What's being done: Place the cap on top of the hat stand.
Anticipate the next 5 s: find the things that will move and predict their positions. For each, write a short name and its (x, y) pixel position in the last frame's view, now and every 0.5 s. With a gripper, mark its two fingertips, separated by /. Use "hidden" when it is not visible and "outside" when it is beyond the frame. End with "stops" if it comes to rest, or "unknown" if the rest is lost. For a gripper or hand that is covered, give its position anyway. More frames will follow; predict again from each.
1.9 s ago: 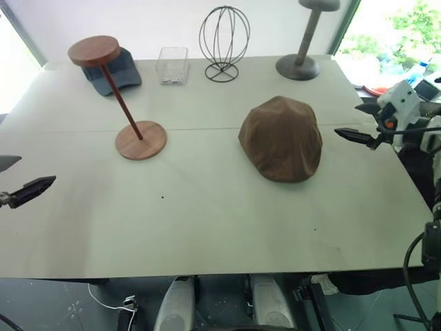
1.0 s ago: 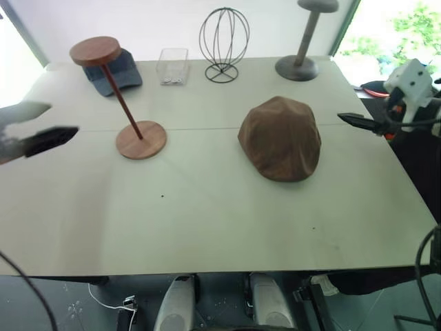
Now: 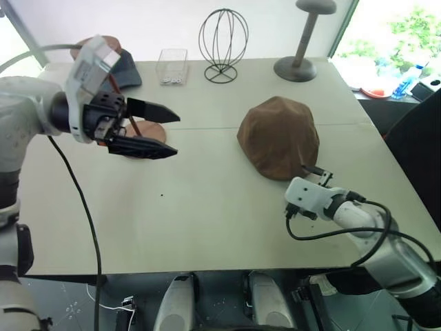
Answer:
brown flat cap: (280, 139) (279, 137) (277, 136) (279, 135) (258, 85) (125, 16) (56, 35) (70, 55) (74, 58) stops
wooden hat stand: (118, 97) (118, 97) (118, 97) (118, 97) (108, 99) (103, 100) (102, 100) stops
left gripper: (181, 120)/(178, 152) (183, 113)/(182, 145) (183, 112)/(183, 144) (179, 113)/(181, 145) (113, 88)/(128, 116) outside outside outside outside outside outside
right gripper: (302, 166)/(284, 183) (297, 149)/(285, 171) (290, 152)/(285, 163) (291, 150)/(288, 157) (273, 88)/(271, 95) (156, 15)/(155, 19) (91, 36)/(90, 42) (106, 58)/(105, 65) (108, 53)/(108, 74) (103, 42)/(104, 81) (104, 39)/(108, 91)

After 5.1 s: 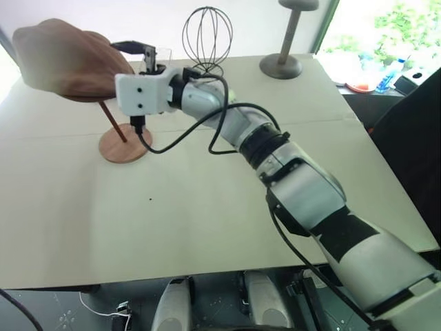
brown flat cap: (72, 61) (72, 61) (78, 62) (84, 61) (84, 61) (86, 58) (79, 54) (84, 44) (95, 33) (103, 55) (69, 59)
wooden hat stand: (99, 101) (99, 101) (101, 100) (106, 99) (106, 99) (106, 99) (106, 99) (109, 99) (113, 99) (107, 112) (107, 112)
left gripper: outside outside (43, 82)/(23, 139) (71, 67)/(97, 112) (81, 69)/(108, 108) (99, 83)/(114, 105) (103, 72)/(113, 90) (104, 60)/(110, 70) (105, 49)/(110, 54) (112, 72)/(116, 78) (60, 71)/(65, 77)
right gripper: (110, 45)/(115, 97) (106, 50)/(114, 102) (146, 83)/(152, 127) (224, 70)/(219, 108) (271, 40)/(268, 63) (282, 29)/(278, 48) (280, 33)/(275, 53) (278, 36)/(272, 57) stops

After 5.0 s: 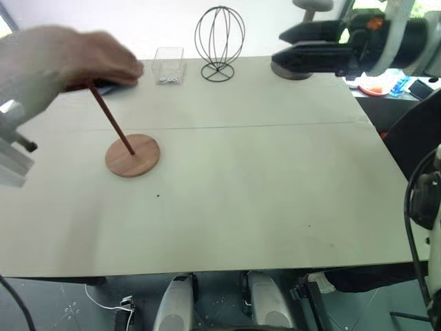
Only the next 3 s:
brown flat cap: (69, 59) (87, 83) (96, 86) (93, 88) (91, 89) (79, 94) (83, 97)
left gripper: (60, 71)/(65, 77) (55, 82)/(79, 110) (31, 83)/(69, 126) (37, 86)/(62, 115) (50, 94)/(60, 105) (25, 103)/(32, 110) (17, 102)/(43, 135)
right gripper: (278, 37)/(271, 58) (276, 34)/(269, 56) (274, 34)/(267, 54) (275, 32)/(268, 53) (277, 29)/(270, 50) (278, 26)/(272, 48) (273, 35)/(270, 61)

